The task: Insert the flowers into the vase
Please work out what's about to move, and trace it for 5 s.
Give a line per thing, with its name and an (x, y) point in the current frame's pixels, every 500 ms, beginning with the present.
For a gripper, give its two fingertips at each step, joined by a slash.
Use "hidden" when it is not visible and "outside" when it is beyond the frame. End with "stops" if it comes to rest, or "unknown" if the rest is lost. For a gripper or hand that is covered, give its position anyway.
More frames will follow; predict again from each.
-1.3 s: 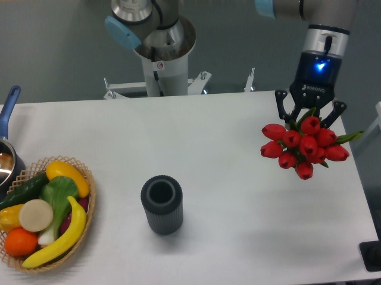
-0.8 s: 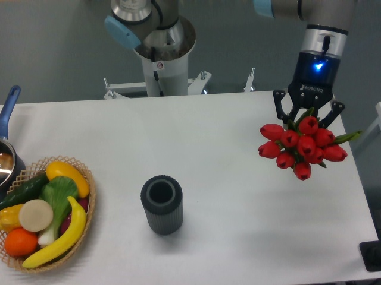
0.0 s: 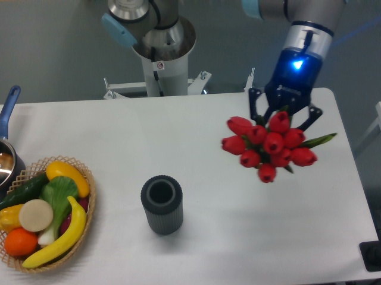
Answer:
red tulip bouquet: (270, 145) (206, 139) (162, 129) (139, 132) (132, 142) (134, 148) (139, 155) (155, 171) (163, 180) (166, 184) (169, 186)
gripper: (278, 151)/(259, 144) (215, 161)/(198, 150) (174, 151)/(158, 138) (149, 160)/(135, 146) (140, 170)/(128, 154) (141, 174)/(129, 158) (144, 176)/(132, 161) (156, 188)/(144, 172) (166, 194)/(154, 179) (167, 200)/(155, 183) (179, 204)/(155, 174)

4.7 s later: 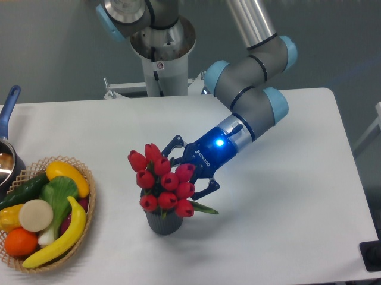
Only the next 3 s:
red tulip bouquet: (166, 185) (171, 186) (171, 183) (159, 187) (149, 191) stops
dark gray ribbed vase: (162, 205) (166, 208) (168, 210) (166, 210) stops
gripper: (170, 202)/(153, 180) (184, 204)/(158, 172) (189, 196)/(162, 168) (192, 193)/(164, 166) (216, 182)/(186, 160) (288, 140)/(251, 130) (317, 83)/(281, 76)

